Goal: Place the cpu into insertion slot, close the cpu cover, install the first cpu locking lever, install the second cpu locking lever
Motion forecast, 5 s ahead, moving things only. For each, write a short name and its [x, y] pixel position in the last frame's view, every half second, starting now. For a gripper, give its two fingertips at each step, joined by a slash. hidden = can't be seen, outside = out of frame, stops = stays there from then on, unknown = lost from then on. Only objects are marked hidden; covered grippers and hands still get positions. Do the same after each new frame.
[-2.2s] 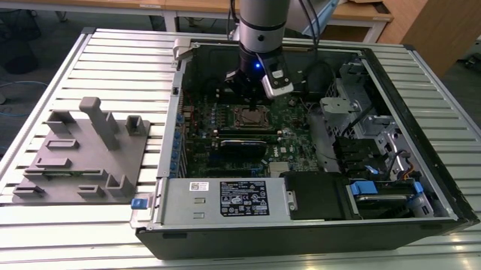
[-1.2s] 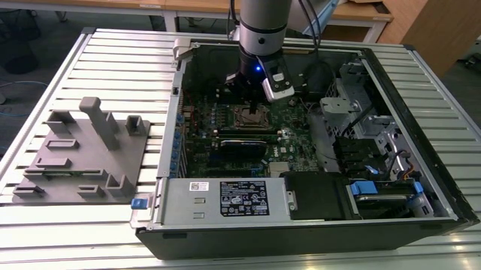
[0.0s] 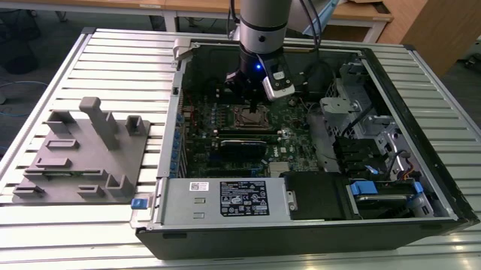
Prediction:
gripper: [253, 115]/[253, 115] [254, 117]/[253, 117] [254, 119]/[254, 119] [254, 121]/[254, 121] [254, 122]/[254, 122] [254, 124]/[254, 124] [253, 125]/[252, 125] [251, 126]/[251, 126] stops

